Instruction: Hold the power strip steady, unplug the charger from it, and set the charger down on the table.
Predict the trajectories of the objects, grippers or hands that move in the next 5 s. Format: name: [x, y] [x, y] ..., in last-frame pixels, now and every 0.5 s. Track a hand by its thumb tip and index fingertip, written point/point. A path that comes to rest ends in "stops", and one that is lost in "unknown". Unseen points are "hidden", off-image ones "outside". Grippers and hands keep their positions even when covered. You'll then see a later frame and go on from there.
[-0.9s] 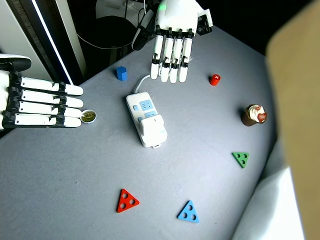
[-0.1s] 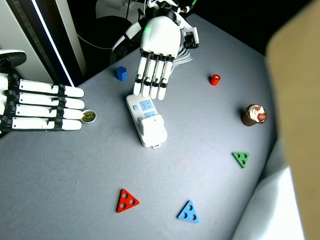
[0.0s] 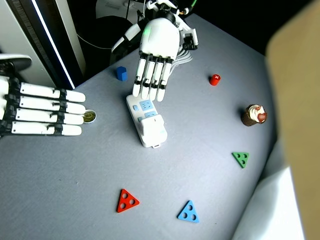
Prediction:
left robot hand: [30, 61]/[86, 98] [50, 88]/[96, 101] [78, 117]/[120, 134] [103, 120]/[140, 141] [120, 113]/[152, 135] [128, 113]/[156, 135] [133, 114]/[161, 136] [138, 114]/[166, 134] [141, 115]/[171, 135] [144, 115]/[174, 135] [146, 116]/[175, 136]
right robot hand: [113, 52]/[135, 96] [114, 61]/[135, 104] [113, 65]/[133, 108] [112, 67]/[131, 110] stops

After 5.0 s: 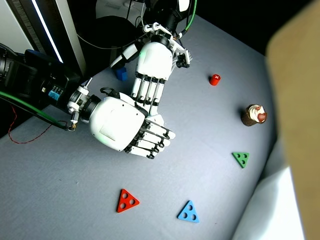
white charger: [153, 126] [151, 125] [152, 124] [154, 123] [155, 123] [146, 124] [134, 125] [126, 129] [120, 133] [113, 137] hidden
left robot hand: [146, 116]/[175, 136] [143, 119]/[164, 135] [143, 119]/[164, 134] [145, 117]/[166, 132] [146, 117]/[166, 131] [136, 119]/[157, 130] [124, 122]/[146, 130] [116, 126]/[138, 129] [109, 130]/[132, 127] [102, 134]/[125, 126] [101, 127]/[132, 121]

